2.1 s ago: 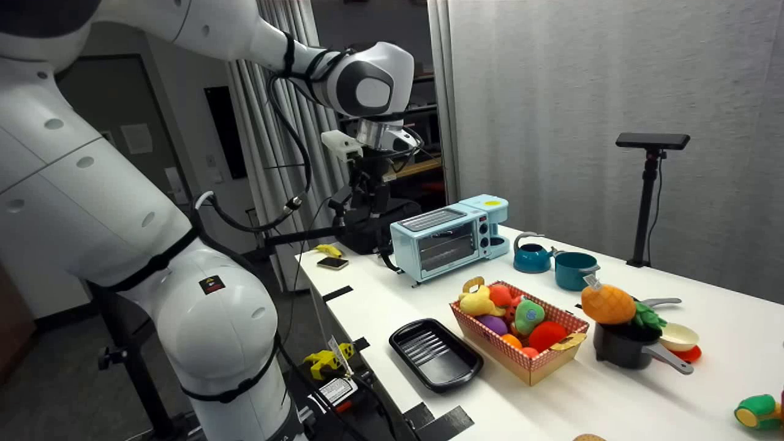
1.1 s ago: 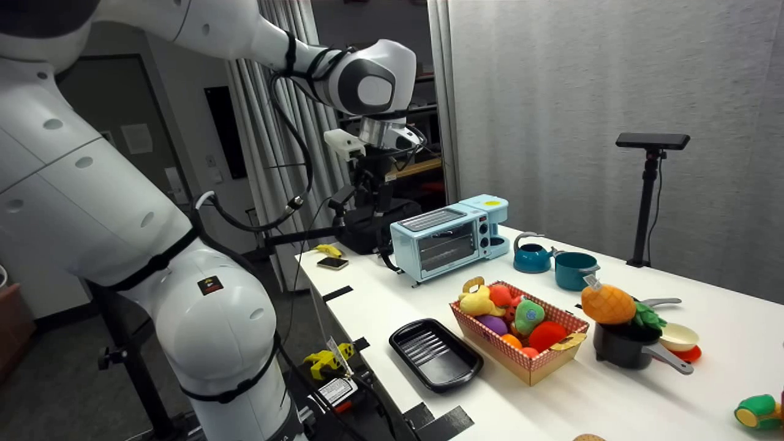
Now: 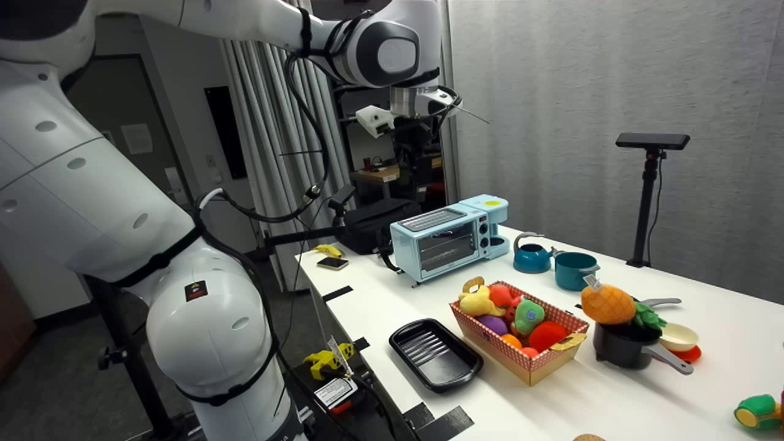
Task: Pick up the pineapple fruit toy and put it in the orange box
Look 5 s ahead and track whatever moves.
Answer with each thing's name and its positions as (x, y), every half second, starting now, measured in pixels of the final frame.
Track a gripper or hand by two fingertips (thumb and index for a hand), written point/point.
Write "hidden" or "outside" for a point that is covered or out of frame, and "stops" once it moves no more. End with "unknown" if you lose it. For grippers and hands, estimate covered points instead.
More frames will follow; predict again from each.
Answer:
human hand: outside (1, 239)/(21, 238) (43, 269)/(74, 273) (85, 306)/(122, 305) (67, 285)/(100, 280) (34, 248)/(60, 241) (28, 241)/(55, 229) (48, 258)/(73, 256) (74, 282)/(98, 292) (79, 298)/(103, 309) (87, 306)/(108, 318)
gripper: (420, 200)/(406, 185) (425, 200)/(412, 184) (468, 193)/(455, 174) (551, 196)/(534, 177) (611, 215)/(595, 197) (615, 213)/(598, 195) (623, 223)/(606, 205) (626, 248)/(606, 231) (629, 266)/(606, 249) (634, 290)/(611, 271) (633, 311)/(611, 292)

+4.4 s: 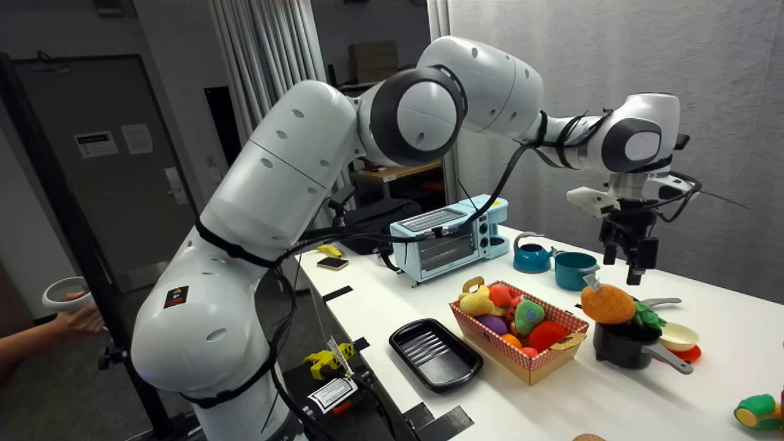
plush pineapple toy: (617, 306) (617, 307) (612, 314) (615, 313) (618, 312) (609, 313) (597, 313) (585, 314) (565, 322) (544, 330) (535, 331)
human hand: (77, 295)/(102, 306) (87, 306)/(108, 318) (88, 306)/(108, 318) (51, 284)/(77, 293) (15, 263)/(47, 268) outside outside outside outside outside outside
gripper: (633, 285)/(610, 266) (634, 307)/(611, 288) (626, 318)/(607, 302) (625, 315)/(618, 310) (624, 303)/(624, 303) (612, 284)/(611, 284) (594, 293)/(593, 292) (580, 308)/(580, 308) (552, 330)/(551, 330) (533, 340)/(532, 340) (523, 340)/(517, 337)

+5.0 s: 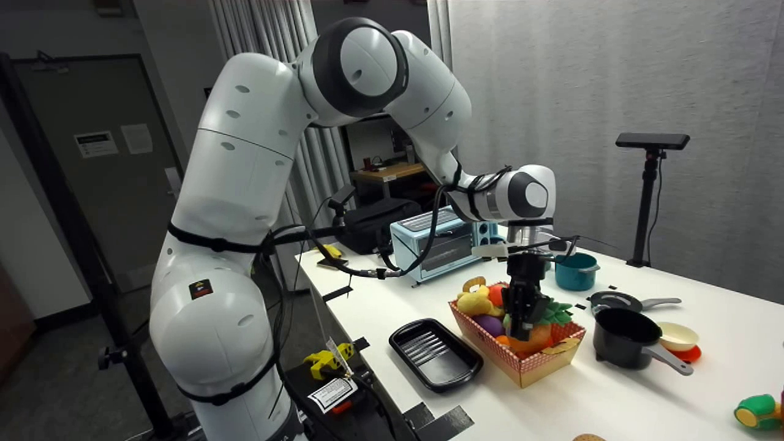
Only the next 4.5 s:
gripper: (523, 340)/(517, 337) (524, 336)/(504, 327) (528, 323)/(503, 315) (532, 314)/(506, 306) (532, 303)/(506, 297) stops

